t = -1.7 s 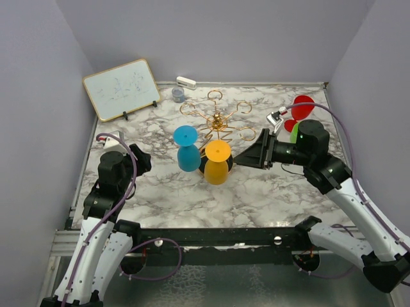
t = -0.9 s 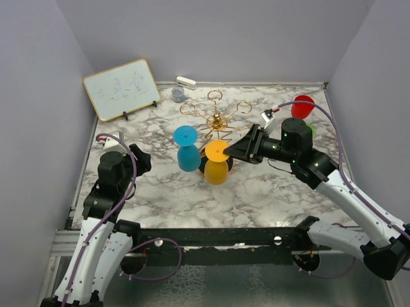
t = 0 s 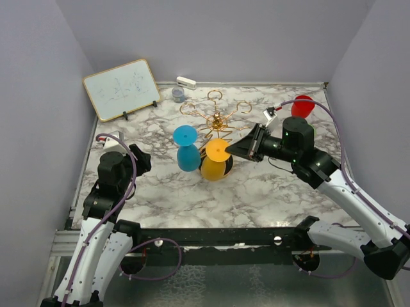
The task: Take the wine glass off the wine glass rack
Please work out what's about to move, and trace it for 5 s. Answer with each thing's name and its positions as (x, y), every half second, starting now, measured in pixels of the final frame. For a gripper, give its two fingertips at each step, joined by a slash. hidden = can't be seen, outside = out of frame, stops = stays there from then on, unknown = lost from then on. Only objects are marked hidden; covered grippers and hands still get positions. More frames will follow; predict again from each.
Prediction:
orange wine glass: (214, 163) (217, 156) (217, 152) (214, 152) (213, 152) (211, 153) (207, 156) (206, 160) (215, 166) (233, 159) (250, 151)
robot's right gripper: (227, 149)/(227, 150) (229, 142)/(229, 142) (223, 138)/(224, 139) (219, 138)/(219, 138) (222, 135)/(223, 135) (219, 135)/(220, 135) (213, 138)/(214, 139) (211, 142)/(212, 143) (220, 153)/(220, 153) (240, 139)/(241, 139) (248, 144)/(249, 144)

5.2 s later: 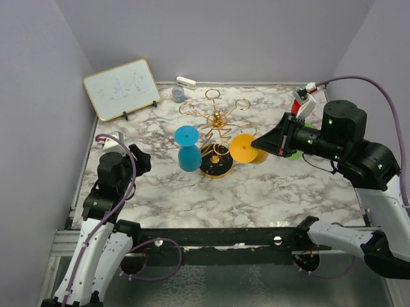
orange wine glass: (252, 151) (254, 114) (248, 78) (231, 67) (203, 80) (188, 94) (187, 98) (183, 110) (182, 123) (175, 138) (179, 141)
robot's left gripper: (137, 158)/(149, 154) (137, 158)/(149, 154) (143, 136)/(153, 132) (172, 125)/(170, 117) (177, 129)/(168, 118) (180, 134)/(172, 123) (180, 133)/(176, 128) (182, 134)/(181, 134) (176, 137)/(176, 137) (151, 147)/(151, 147) (151, 150)/(151, 150)
robot's right gripper: (253, 142)/(254, 142) (267, 120)/(268, 120) (237, 97)/(238, 96) (230, 103)/(230, 102) (205, 120)/(206, 118) (189, 135)/(189, 133) (185, 140)/(186, 139) (188, 145)/(189, 143) (217, 138)/(226, 124) (222, 97)/(231, 89) (210, 108)/(216, 101)

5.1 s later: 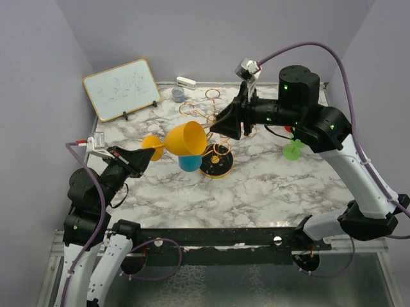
orange wine glass: (181, 141) (185, 136) (185, 134) (189, 130) (194, 124) (234, 53) (249, 76) (265, 99) (274, 117) stops
robot's left gripper: (153, 148)/(154, 148) (158, 141)/(158, 141) (158, 139)/(158, 139) (156, 139)/(162, 139) (148, 141)/(157, 141) (135, 153)/(146, 150) (138, 158)/(151, 154) (138, 158)/(151, 155) (138, 158)/(151, 155) (139, 158)/(152, 155) (141, 155)/(155, 149)
robot's right gripper: (210, 127)/(216, 117) (210, 131)/(214, 122) (203, 127)/(207, 120) (201, 120)/(202, 119) (210, 114)/(211, 114) (258, 46)/(260, 46) (289, 74)/(290, 74) (289, 104)/(290, 104) (286, 117)/(287, 117) (284, 118)/(290, 119) (282, 117)/(291, 117)

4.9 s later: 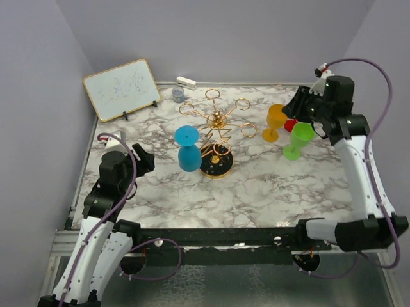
blue wine glass: (189, 153) (189, 153) (189, 153) (189, 153) (187, 151) (186, 146) (187, 141) (186, 136) (187, 139) (185, 132) (180, 119)
robot's left gripper: (139, 159)/(153, 155) (154, 126)/(164, 119) (175, 139)/(180, 131) (177, 137)/(180, 132) (179, 134)/(179, 134) (179, 131)/(179, 131) (181, 122)/(181, 121) (182, 118)/(182, 117) (186, 120)/(186, 120) (186, 114)/(186, 114) (164, 111)/(164, 111)
robot's right gripper: (283, 110)/(291, 111) (280, 126)/(287, 126) (278, 128)/(284, 127) (278, 128)/(284, 127) (278, 128)/(284, 127) (278, 128)/(284, 127) (278, 127)/(284, 126) (278, 126)/(283, 124) (277, 126)/(282, 126) stops

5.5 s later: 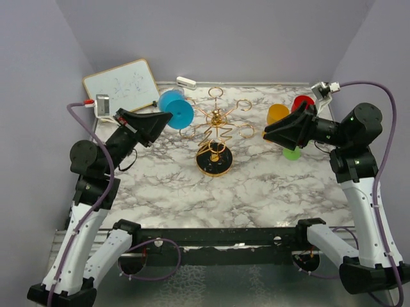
blue wine glass: (174, 106) (196, 116) (213, 136) (214, 143) (216, 151) (219, 155) (223, 141) (260, 71) (322, 70) (337, 108) (327, 129)
robot's left gripper: (170, 111)/(170, 111) (180, 129)/(179, 129) (177, 159)/(177, 160) (177, 167)/(177, 167) (176, 170)/(176, 171) (181, 166)/(172, 191) (170, 148)/(176, 173) (146, 138)/(163, 141) (141, 152)/(159, 151) (140, 157)/(158, 155) (140, 159)/(158, 157)
robot's right gripper: (264, 134)/(265, 128) (264, 130)/(263, 122) (263, 137)/(259, 123) (246, 142)/(238, 129) (231, 153)/(229, 150) (235, 160)/(234, 159) (241, 156)/(241, 154) (266, 72)/(267, 71) (313, 68)/(314, 68) (335, 103)/(336, 104) (318, 127)/(319, 127)

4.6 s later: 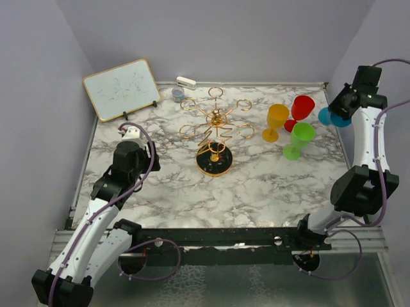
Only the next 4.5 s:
blue wine glass: (337, 117) (325, 132) (323, 132) (316, 126) stops
robot's right gripper: (331, 110)/(332, 111) (317, 127)/(318, 128) (314, 127)/(317, 129) (317, 114)/(322, 117) (297, 114)/(308, 117) (294, 119)/(310, 120) (292, 125)/(307, 125) (288, 132)/(302, 132) stops

